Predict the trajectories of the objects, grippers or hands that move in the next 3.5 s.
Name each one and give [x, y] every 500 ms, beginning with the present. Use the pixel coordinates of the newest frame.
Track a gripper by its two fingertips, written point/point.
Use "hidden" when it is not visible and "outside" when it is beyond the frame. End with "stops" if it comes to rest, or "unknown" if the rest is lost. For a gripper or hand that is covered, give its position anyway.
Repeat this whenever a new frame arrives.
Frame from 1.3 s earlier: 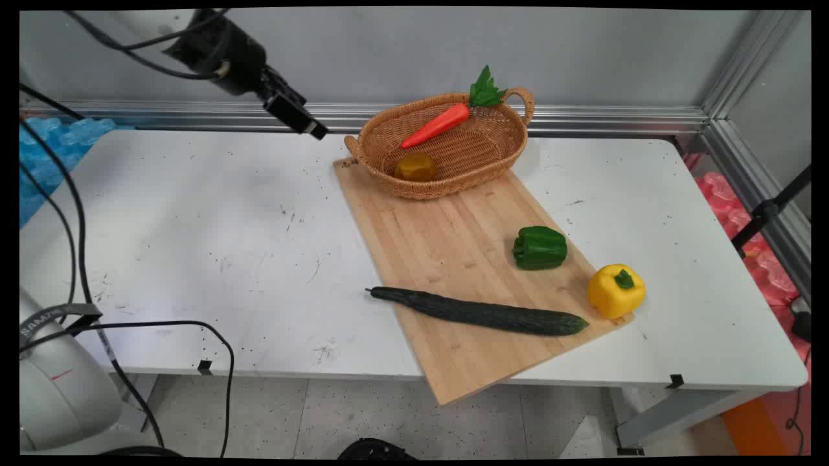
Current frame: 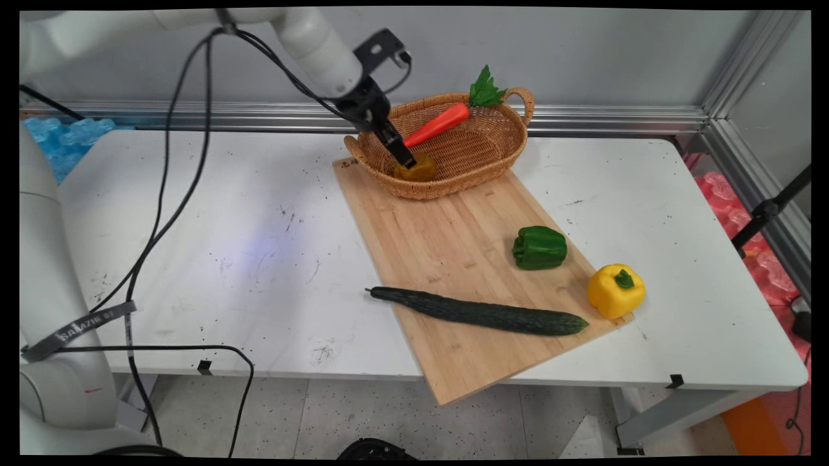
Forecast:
yellow-brown potato: [414, 168] [414, 168] [413, 163] [411, 145] [414, 134] [420, 140] [434, 175] [443, 198]
robot gripper: [411, 167]/[404, 153] [416, 175]/[408, 157] [419, 176]/[410, 156] [417, 160]/[410, 139] [420, 150]/[412, 129] [426, 158]/[418, 135] [438, 193]/[430, 170] [447, 215]/[438, 193]

